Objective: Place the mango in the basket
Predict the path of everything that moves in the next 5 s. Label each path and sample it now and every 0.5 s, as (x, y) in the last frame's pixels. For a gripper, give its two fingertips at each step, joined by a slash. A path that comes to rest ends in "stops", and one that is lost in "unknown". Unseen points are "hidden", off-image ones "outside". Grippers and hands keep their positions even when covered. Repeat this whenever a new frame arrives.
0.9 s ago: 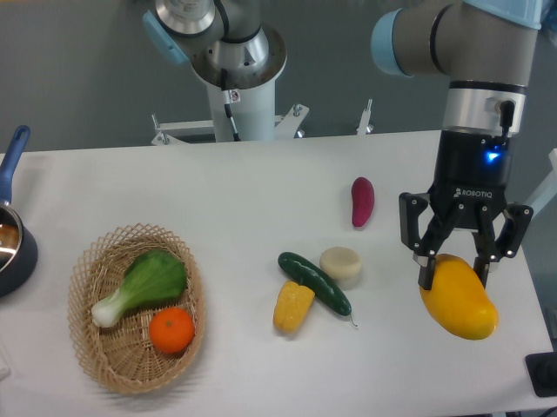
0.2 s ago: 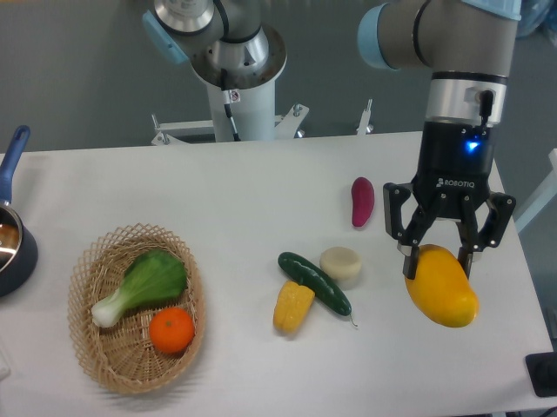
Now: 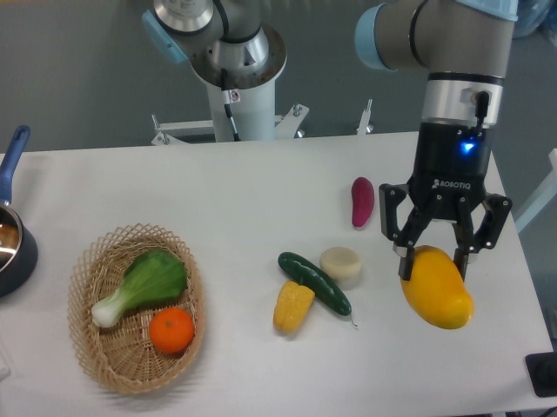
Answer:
yellow mango: (437, 288) (372, 299) (233, 304) (171, 318) (143, 323) (131, 332) (122, 335) (120, 339) (119, 340) (121, 341) (125, 343)
gripper: (461, 275)/(435, 274) (407, 286)/(381, 285) (262, 294)/(240, 292) (179, 318)/(157, 315) (171, 320)/(152, 314) (160, 329)/(142, 324) (148, 330)/(130, 326) (150, 333)/(129, 330) (149, 334)/(124, 329) (159, 339)/(116, 331) (163, 338)/(106, 328)

